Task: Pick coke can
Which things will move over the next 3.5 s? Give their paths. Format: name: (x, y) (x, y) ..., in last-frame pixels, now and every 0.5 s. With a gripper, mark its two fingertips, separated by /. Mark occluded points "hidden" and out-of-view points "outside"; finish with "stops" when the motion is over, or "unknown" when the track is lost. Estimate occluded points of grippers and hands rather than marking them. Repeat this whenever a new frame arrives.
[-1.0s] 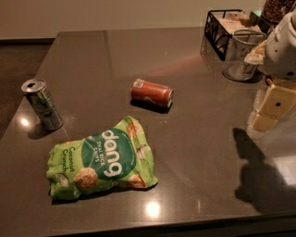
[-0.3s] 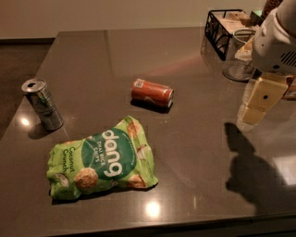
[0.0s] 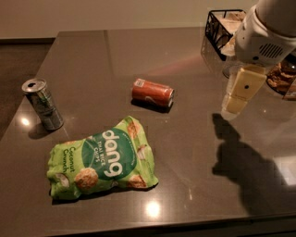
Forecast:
red coke can: (153, 93) (153, 93) (153, 93) (153, 93) (152, 93) (150, 89) (147, 77) (144, 69)
robot gripper: (227, 117)/(222, 51) (199, 109)/(198, 54) (174, 107)/(178, 61) (159, 111)/(165, 73) (154, 109)/(159, 81) (153, 102)/(156, 82) (151, 89)/(154, 70) (150, 81)/(154, 62)

